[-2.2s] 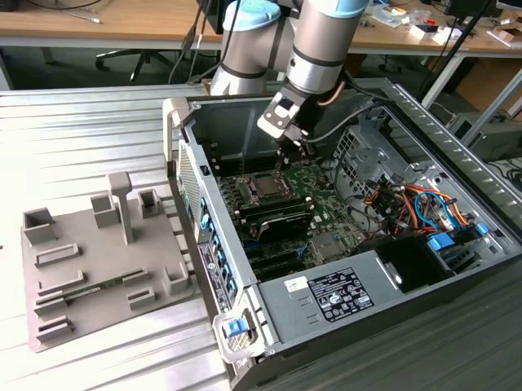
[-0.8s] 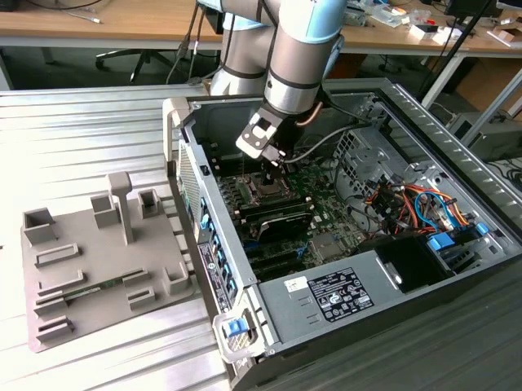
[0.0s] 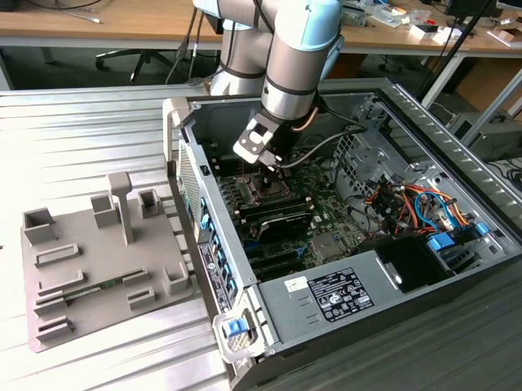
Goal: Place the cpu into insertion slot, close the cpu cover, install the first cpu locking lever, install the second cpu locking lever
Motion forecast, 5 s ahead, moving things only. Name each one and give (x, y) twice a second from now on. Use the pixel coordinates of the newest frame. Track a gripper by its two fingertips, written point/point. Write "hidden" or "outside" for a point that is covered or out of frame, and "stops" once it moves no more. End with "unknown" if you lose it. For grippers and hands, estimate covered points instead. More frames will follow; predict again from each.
gripper: (264, 186)/(264, 186) (264, 187)/(264, 186) (264, 187)/(264, 187) (264, 187)/(264, 187) (268, 183)/(267, 183) (274, 181)/(274, 181) (276, 178)/(275, 178) (277, 174)/(277, 174) stops

